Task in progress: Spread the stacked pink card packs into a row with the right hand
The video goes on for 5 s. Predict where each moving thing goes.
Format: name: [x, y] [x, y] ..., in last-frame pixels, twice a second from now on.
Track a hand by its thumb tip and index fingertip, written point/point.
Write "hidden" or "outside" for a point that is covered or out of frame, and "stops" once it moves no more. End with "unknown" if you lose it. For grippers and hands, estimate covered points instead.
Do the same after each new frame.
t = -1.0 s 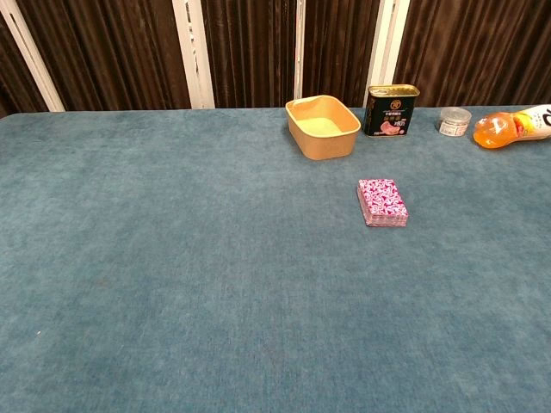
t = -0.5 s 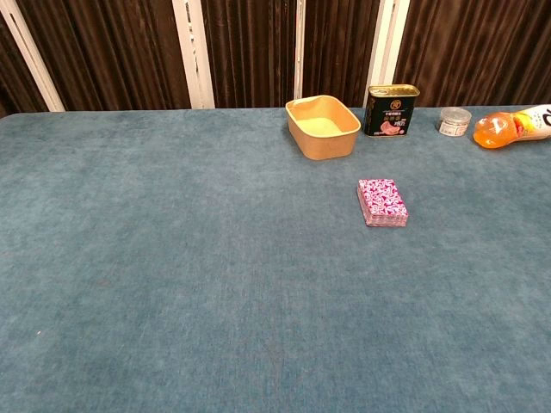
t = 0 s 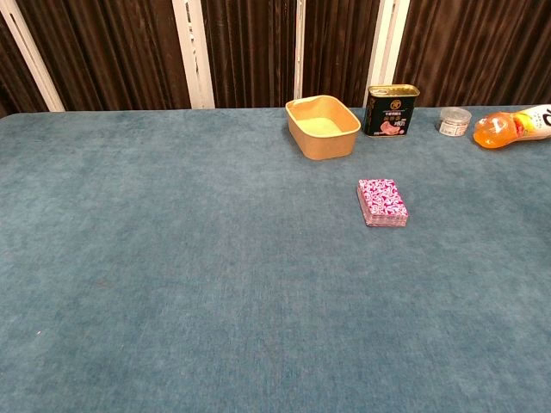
pink patterned card pack: [382, 199] [382, 199] [382, 199] [382, 199] [382, 199] [383, 200] [385, 200] [403, 195] [446, 198] [441, 209] [439, 208]
pink patterned card pack: [382, 203] [382, 203] [382, 203] [382, 203] [382, 203] [382, 204] [384, 204] [401, 199] [445, 202] [441, 213] [440, 213]
right robot hand: outside [530, 200]/[482, 119] [435, 220]/[399, 156] [410, 225]/[379, 165] [394, 228]/[367, 171] [391, 228]/[366, 176] [392, 224]/[373, 180] [411, 219]/[390, 174] [455, 222]/[432, 177] [450, 231]/[427, 184] [451, 232]/[423, 176]

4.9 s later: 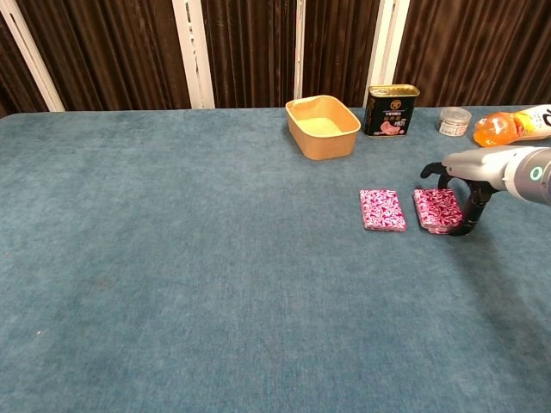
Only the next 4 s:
pink patterned card pack: [439, 208] [440, 208] [439, 208] [439, 208] [439, 208] [440, 199] [486, 210] [502, 220] [498, 225]
right robot hand: [449, 231]/[422, 176] [454, 232]/[426, 177] [447, 228]/[419, 172] [442, 231]/[414, 175] [438, 230]/[418, 185] [437, 219]/[418, 176] [483, 231]/[462, 186] [509, 242]/[480, 186] [515, 249]/[480, 182]

